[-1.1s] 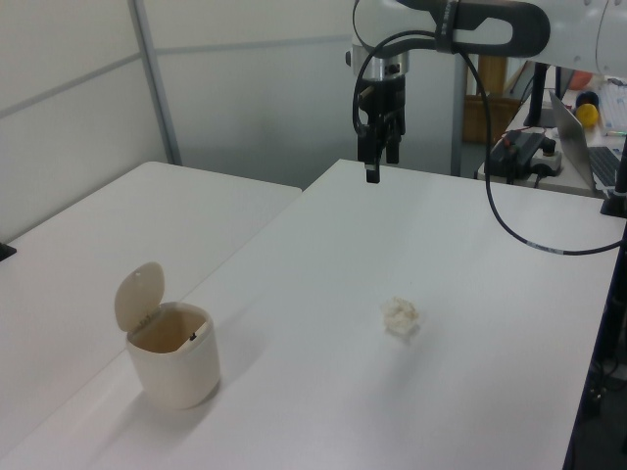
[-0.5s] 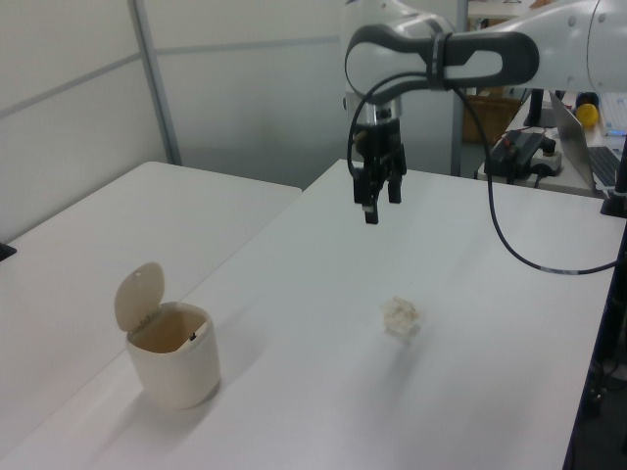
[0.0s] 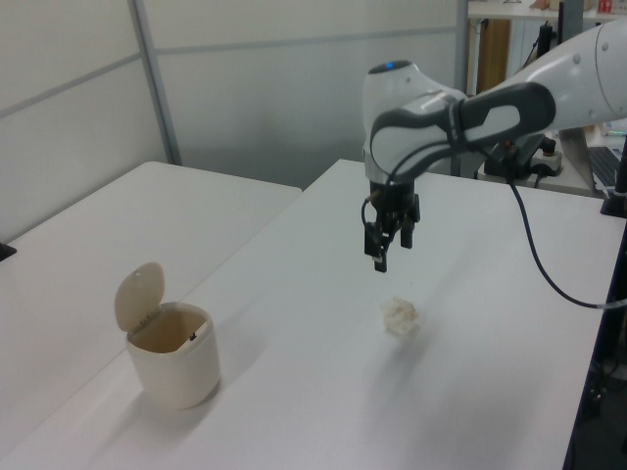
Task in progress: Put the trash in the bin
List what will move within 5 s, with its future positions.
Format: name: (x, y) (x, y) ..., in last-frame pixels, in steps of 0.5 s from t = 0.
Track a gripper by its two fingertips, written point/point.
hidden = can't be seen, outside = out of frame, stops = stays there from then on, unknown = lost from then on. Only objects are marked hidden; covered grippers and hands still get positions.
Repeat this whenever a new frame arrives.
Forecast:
crumpled white paper ball: (401, 316) (401, 316) (401, 316) (400, 316) (397, 313) (370, 278) (298, 264) (229, 283) (193, 307) (180, 331) hidden
gripper: (406, 247)/(383, 269) (411, 281)/(383, 306) (411, 295)/(383, 320) (408, 308)/(381, 333) (399, 313)/(386, 325) (372, 283)/(366, 288) (295, 265)/(287, 268) (229, 281)/(220, 283) (193, 297)/(185, 299) (200, 300)/(167, 306) (234, 282)/(186, 294)

